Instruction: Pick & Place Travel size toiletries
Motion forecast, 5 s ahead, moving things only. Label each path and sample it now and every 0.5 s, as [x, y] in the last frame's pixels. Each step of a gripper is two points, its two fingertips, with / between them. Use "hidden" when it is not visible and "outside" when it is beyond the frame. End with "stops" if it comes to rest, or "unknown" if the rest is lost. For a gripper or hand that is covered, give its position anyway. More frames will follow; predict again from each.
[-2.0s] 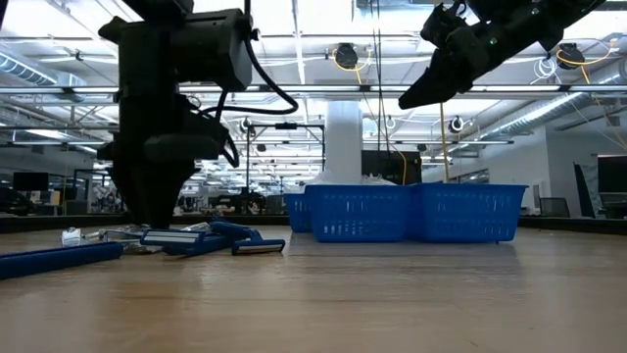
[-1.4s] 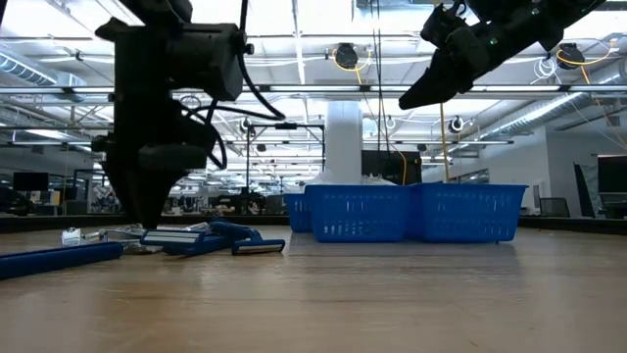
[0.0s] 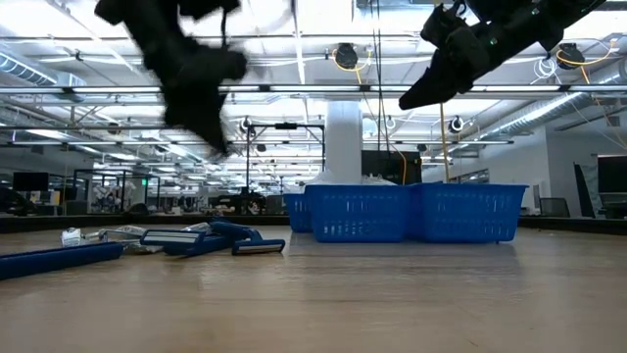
wrapped silver nail clipper: [223, 152] [339, 81] [345, 154] [341, 175] hidden hidden hidden hidden hidden hidden hidden
small silver nail clipper: [83, 238] [83, 238] [83, 238] [83, 238] [83, 238] [83, 238] [83, 238] [92, 238] [112, 238] stops
wrapped silver nail clipper: [129, 233] [129, 233] [129, 233] [129, 233] [129, 233] [129, 233] [129, 233] [129, 233] [145, 232] stops
wrapped silver nail clipper: [201, 231] [201, 231] [201, 231] [201, 231] [201, 231] [201, 231] [201, 231] [201, 231] [209, 231] stops
robot's left gripper: [233, 156]/[234, 155] [344, 82]/[345, 80] [345, 159]/[346, 157] [342, 172]/[347, 166] [315, 164]/[327, 146] [151, 181]/[160, 168] [83, 225]/[73, 228] [105, 230]/[81, 236] [139, 237]/[140, 241] [128, 242]/[145, 238] [128, 234]/[149, 226]
robot's right gripper: [407, 101]/[406, 105] [398, 88]/[395, 94] [395, 96]/[392, 102] stops

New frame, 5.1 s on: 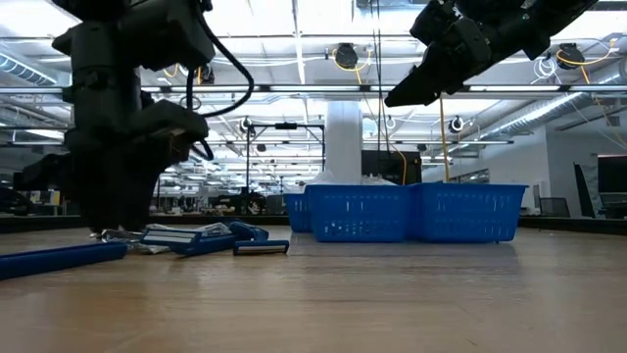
small silver nail clipper: [111, 238] [79, 244] [55, 247] [132, 219] [234, 183] [335, 148] [346, 171] hidden hidden hidden hidden
wrapped silver nail clipper: [145, 233] [135, 234] [127, 234] stops
robot's left gripper: [112, 246]/[135, 239] [49, 265]/[70, 266] [32, 265]/[51, 267] [83, 241]/[87, 242] [268, 108]/[271, 105] [338, 145]/[340, 143] [343, 178]/[352, 169] [307, 159]/[319, 142] [160, 192]/[167, 187] [127, 251]/[135, 256] [111, 256]/[116, 263]

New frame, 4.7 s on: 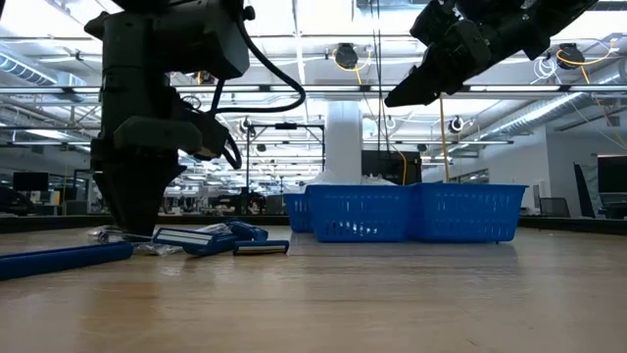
wrapped silver nail clipper: [122, 234] [125, 233] [208, 185] [290, 137] [323, 135] [342, 120] [335, 135] [342, 142] [346, 156] hidden hidden
robot's left gripper: [121, 256]/[129, 262] [112, 258]/[115, 262] [153, 220]/[154, 220] [302, 128]/[304, 127] [324, 143]/[326, 142] [344, 124]/[346, 122] [335, 138]/[337, 136] [340, 148]/[343, 145] [345, 163]/[351, 157] [340, 166]/[350, 156] [213, 190]/[222, 181]

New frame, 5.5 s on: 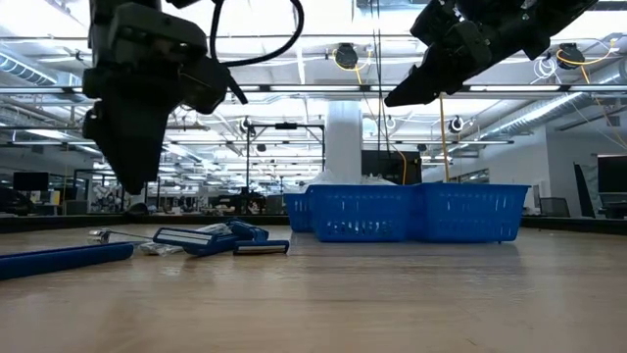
large silver nail clipper: [125, 238] [123, 238] [115, 239] [118, 236] [121, 236] [125, 236] [154, 212] [263, 144] [319, 147] [346, 171] hidden
robot's left gripper: [141, 196]/[151, 185] [104, 241]/[120, 236] [79, 262]/[84, 268] [134, 259]/[130, 267] [152, 262]/[149, 268] [140, 269]/[139, 270] [171, 229]/[170, 229] [285, 123]/[285, 123] [343, 106]/[343, 105] [356, 147]/[357, 147] [348, 146]/[358, 140]

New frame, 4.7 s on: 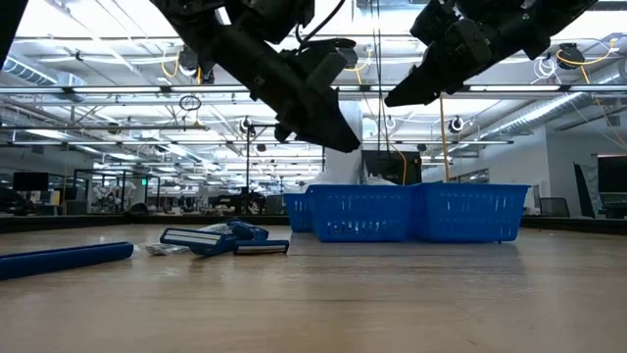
wrapped silver nail clipper: [173, 247] [173, 247] [172, 245] [171, 242] [137, 237] [130, 228] [209, 180] [319, 138] [341, 157] [353, 154] hidden
blue disposable razor: [200, 242] [200, 242] [205, 242] [211, 242] stops
robot's left gripper: [354, 148]/[358, 146] [322, 134]/[334, 124] [206, 189]/[220, 181] [185, 248]/[200, 247] [125, 246]/[138, 253] [117, 248]/[118, 249] [222, 174]/[224, 174] [325, 138]/[328, 137] [351, 156]/[354, 154] [358, 156]/[364, 152] [346, 160]/[365, 148]

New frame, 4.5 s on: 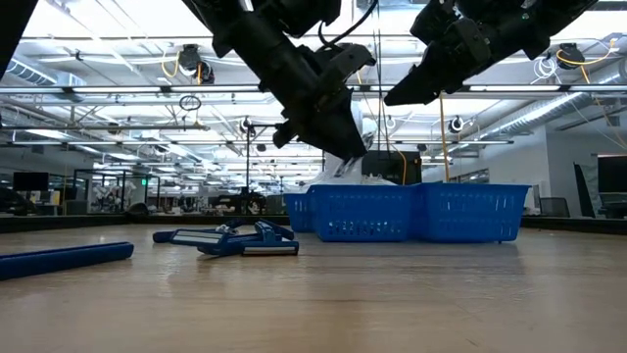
wrapped silver nail clipper: [225, 233] [225, 233] [225, 233] [227, 233] [230, 233] [237, 207] [246, 175] [296, 167] [344, 166] hidden hidden
robot's left gripper: [358, 157]/[363, 153] [348, 159]/[366, 148] [232, 194]/[258, 192] [215, 210]/[250, 209] [208, 242]/[243, 245] [224, 243]/[231, 244] [239, 198]/[242, 198] [341, 115]/[343, 113] [344, 170]/[348, 168] [335, 173]/[356, 162] [214, 177]/[235, 178]

